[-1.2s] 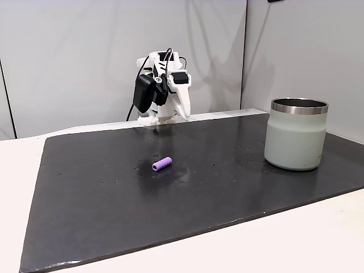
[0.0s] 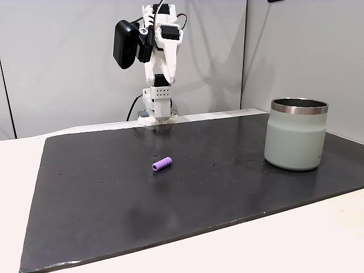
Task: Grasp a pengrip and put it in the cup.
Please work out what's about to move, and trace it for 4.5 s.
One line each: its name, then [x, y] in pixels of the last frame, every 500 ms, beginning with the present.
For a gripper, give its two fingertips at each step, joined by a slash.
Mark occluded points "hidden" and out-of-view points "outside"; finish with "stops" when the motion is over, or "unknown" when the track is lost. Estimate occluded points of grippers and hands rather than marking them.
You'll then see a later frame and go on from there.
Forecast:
purple pen grip: [162, 164] [162, 164] [162, 164] [162, 163] [159, 162] [161, 145] [193, 75] [251, 48] hidden hidden
white robot gripper: [172, 83]/[169, 82] [171, 109]/[165, 106] [170, 135]/[161, 131] [169, 157]/[157, 151] [165, 161]/[157, 156] [166, 148]/[160, 145] [198, 77]/[191, 79] [264, 51]/[256, 59] [297, 69]/[282, 80] [317, 80]/[299, 92]

